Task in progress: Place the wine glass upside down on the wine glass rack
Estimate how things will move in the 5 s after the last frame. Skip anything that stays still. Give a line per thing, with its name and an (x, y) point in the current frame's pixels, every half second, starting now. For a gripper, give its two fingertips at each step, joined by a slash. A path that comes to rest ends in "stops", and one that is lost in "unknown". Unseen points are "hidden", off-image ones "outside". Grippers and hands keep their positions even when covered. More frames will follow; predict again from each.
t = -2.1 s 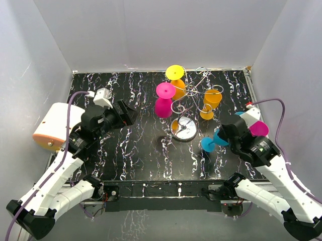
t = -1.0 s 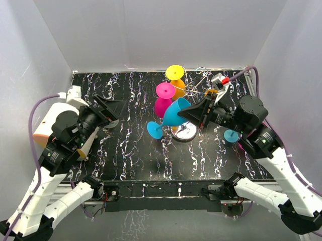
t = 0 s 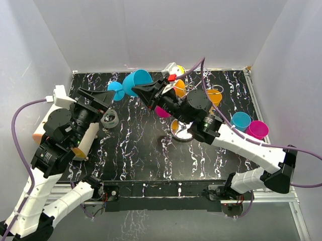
blue wine glass: (132, 85) (128, 80) (127, 85) (131, 81) (128, 80) (124, 84) (123, 86) (127, 98) (137, 112) (142, 120) (144, 123)
robot's left gripper: (106, 101)/(114, 90) (117, 92)/(117, 82) (113, 83)/(111, 75) (113, 83)/(111, 74) (114, 81)/(112, 75) (111, 75)/(110, 74) (108, 74)/(108, 73) (123, 82)/(124, 82) (141, 102)/(141, 103) (151, 113)/(151, 114) (152, 114)/(152, 116)
robot's right gripper: (132, 87)/(133, 86) (133, 83)/(134, 82) (137, 88)/(137, 88) (138, 84)/(139, 83) (137, 86)/(137, 86) (136, 96)/(136, 95) (143, 98)/(147, 91) (159, 104)/(166, 98) (154, 105)/(161, 101) (154, 103)/(159, 104) (153, 106)/(156, 107)

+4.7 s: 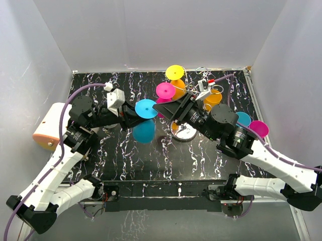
blue wine glass: (144, 123) (144, 123) (146, 122) (147, 123) (148, 125) (149, 128) (150, 131) (159, 129) (174, 121) (183, 114) (181, 108)
robot's left gripper: (152, 114)/(152, 116) (152, 115)/(152, 117) (148, 115)/(151, 127) (135, 120)/(141, 125) (138, 112)/(140, 111) (143, 115)/(144, 115) (145, 117)/(145, 117) (154, 114)/(155, 113) (177, 107)/(177, 107) (186, 95)/(186, 95) (182, 92)/(182, 92)
robot's right gripper: (154, 105)/(158, 107) (152, 107)/(153, 108) (151, 110)/(151, 110) (151, 113)/(151, 113) (152, 115)/(152, 116) (153, 117)/(154, 117) (154, 115)/(158, 120) (182, 105)/(188, 109) (198, 99)/(203, 102) (204, 99)/(209, 103) (211, 99)/(214, 103)

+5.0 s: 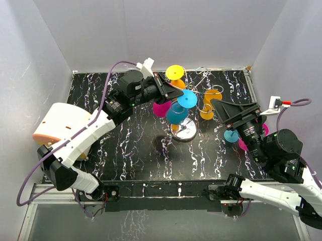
blue wine glass: (181, 108) (171, 109) (173, 114) (175, 113) (175, 113) (174, 116) (177, 120) stops
robot's left gripper: (182, 92)/(182, 92) (172, 94)/(172, 94) (174, 100)/(174, 99) (178, 100)/(178, 99) (178, 97)/(179, 97) (178, 98)/(179, 97) (176, 95)/(180, 94) (158, 87)/(168, 87) (119, 97)/(134, 96) (120, 101)/(136, 100) (116, 103)/(132, 102)
robot's right gripper: (211, 99)/(215, 102) (210, 100)/(214, 104) (213, 100)/(218, 104) (223, 102)/(231, 108) (225, 105)/(233, 111) (224, 105)/(231, 111) (224, 106)/(231, 112) (219, 114)/(231, 121) (214, 118)/(231, 125) (215, 120)/(236, 127) (233, 112)/(247, 119)

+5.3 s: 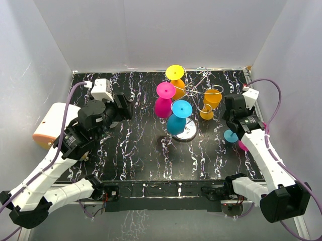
light teal wine glass: (238, 126) (238, 129) (240, 115) (264, 110) (279, 96) (268, 84) (257, 81) (245, 82) (240, 82) (235, 83) (229, 84)
robot's left gripper: (116, 103)/(132, 102) (116, 100)/(133, 100) (115, 93)/(135, 95) (139, 87)/(156, 97) (172, 80)/(179, 92) (201, 72)/(205, 74) (222, 79)/(226, 77) (224, 70)/(225, 69) (219, 70)/(222, 68) (219, 65)/(220, 64) (220, 64)/(221, 64)
robot's right gripper: (231, 115)/(239, 119) (232, 120)/(233, 120) (238, 106)/(238, 107) (269, 105)/(270, 105) (289, 101)/(289, 102) (280, 92)/(280, 92) (271, 90)/(271, 90) (257, 90)/(257, 89) (252, 91)/(252, 91) (242, 94)/(243, 94) (236, 103)/(242, 98)

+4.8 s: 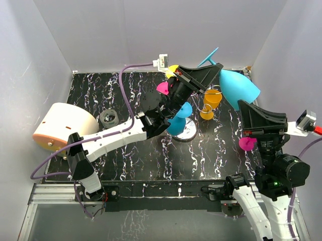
light teal wine glass: (232, 83) (221, 86) (215, 95) (214, 105) (214, 111) (216, 114) (225, 113) (229, 115) (220, 114) (212, 111) (205, 108)
robot's left gripper: (220, 64)/(220, 64) (217, 71)/(217, 71) (219, 86)/(219, 87) (219, 96)/(220, 97) (221, 106)/(221, 108) (222, 110)/(223, 112) (220, 102)/(223, 121) (200, 98)/(209, 117) (152, 95)/(167, 111) (141, 107)/(158, 118) (146, 109)/(163, 121)
robot's right gripper: (240, 98)/(240, 98) (240, 110)/(257, 105) (238, 100)/(258, 96) (231, 95)/(241, 94) (227, 96)/(230, 97) (224, 99)/(225, 99) (228, 100)/(229, 100) (231, 101)/(232, 102) (222, 98)/(223, 98) (217, 93)/(217, 94) (207, 94)/(208, 94)

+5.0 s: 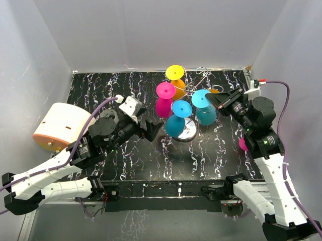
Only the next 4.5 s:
light teal wine glass: (204, 108) (202, 110) (205, 114) (208, 115) (208, 114) (206, 116) (204, 118) stops
robot's left gripper: (146, 109)/(163, 121) (146, 107)/(163, 119) (147, 106)/(164, 119) (147, 107)/(165, 119) (147, 107)/(165, 119) (148, 107)/(165, 120) (147, 107)/(164, 120) (139, 108)/(157, 121) (132, 109)/(150, 122) (129, 113)/(146, 126)
robot's right gripper: (207, 94)/(207, 94) (205, 95)/(206, 96) (208, 100)/(208, 101) (213, 100)/(213, 101) (212, 98)/(212, 99) (210, 96)/(213, 101) (215, 95)/(223, 104) (243, 98)/(256, 109) (245, 110)/(258, 120) (253, 121)/(262, 130)

